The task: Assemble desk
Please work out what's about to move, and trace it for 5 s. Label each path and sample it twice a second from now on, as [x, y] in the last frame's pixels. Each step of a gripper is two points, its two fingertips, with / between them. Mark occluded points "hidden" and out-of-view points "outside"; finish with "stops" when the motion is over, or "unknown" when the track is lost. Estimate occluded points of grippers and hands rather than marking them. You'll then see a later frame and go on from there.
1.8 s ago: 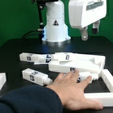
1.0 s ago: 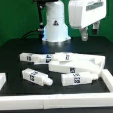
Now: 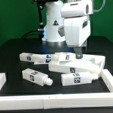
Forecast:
white desk leg: [79, 79] [79, 79] [79, 79] [72, 72] [65, 64] [58, 56] [43, 54] [30, 52] [16, 57] [11, 60] [12, 64]
gripper: [80, 58]/[83, 52] [70, 75]/[75, 67] [69, 85]/[75, 76] [69, 85]/[75, 76] [71, 82]/[73, 78] [51, 57]/[53, 54] [44, 59]/[48, 56] [20, 52]/[25, 50] [11, 56]/[17, 54] [6, 60]/[12, 58] [7, 65]/[13, 63]

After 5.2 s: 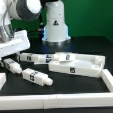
white desk leg: [37, 77] [37, 77] [37, 77] [37, 77] [37, 77] [33, 77] [28, 78] [28, 79] [28, 80] stops
gripper: [6, 65]/[14, 63] [7, 62]/[22, 57] [12, 63]/[28, 57] [29, 75]/[42, 69] [28, 78]/[41, 71] [32, 77]/[38, 75] [22, 77]/[29, 75] [22, 79]/[30, 77] [19, 74]/[37, 69] [27, 64]/[45, 59] [43, 57]/[59, 54]

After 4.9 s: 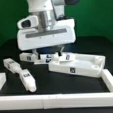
white desk leg: [64, 57] [64, 57] [64, 57] [64, 57] [64, 56] [72, 49] [85, 49] [98, 53] [111, 55] [109, 61] [108, 63]
white desk top with four sockets: [77, 65] [77, 65] [77, 65] [77, 65] [73, 63] [73, 63] stops
gripper: [40, 59]/[57, 56] [43, 56]/[60, 54] [51, 53]/[66, 53] [54, 58]/[68, 59] [58, 58]/[64, 58] [72, 51]/[79, 51] [74, 51]/[81, 51] [92, 55]/[99, 55] [107, 56]/outside [106, 64]/outside [101, 61]/outside

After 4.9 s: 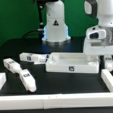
white desk top with four sockets: [72, 63] [71, 63] [70, 63] [70, 63] [70, 63] [70, 63] [70, 63] [70, 63] [73, 62] [72, 53] [71, 59]
gripper: [104, 64]/outside [89, 50]/[107, 49] [76, 54]/[93, 51] [62, 58]/[78, 55] [52, 54]/[67, 53] [50, 55]/[65, 54] [41, 59]/[55, 59] [43, 62]/[55, 62] [49, 62]/[50, 62] [45, 57]/[46, 57] [43, 61]/[44, 61]

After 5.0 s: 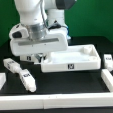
white desk top with four sockets: [71, 59] [72, 66] [75, 77] [76, 83] [77, 86] stops
gripper: [43, 61]/[44, 61] [42, 70]/[44, 70] [42, 78]/[44, 78] [42, 84]/[43, 84] [42, 89]/[43, 89] [41, 89]/[44, 89] [38, 79]/[58, 77] [42, 74]/[63, 73] [72, 59]/[91, 58] [72, 59]/[91, 59] [94, 53]/[112, 53]

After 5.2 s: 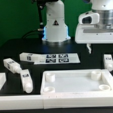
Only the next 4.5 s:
white desk leg: [108, 63] [108, 63] [108, 63] [102, 62] [103, 62] [97, 61] [95, 61] [93, 62] [90, 62] [87, 63]
gripper: [94, 53]/[111, 53] [103, 61]/outside [103, 64]/outside [102, 63]/[109, 63] [101, 64]/[106, 62] [97, 63]/[99, 60] [97, 63]/[96, 60] [95, 64]/[92, 61] [95, 63]/[89, 60] [93, 63]/[86, 61]

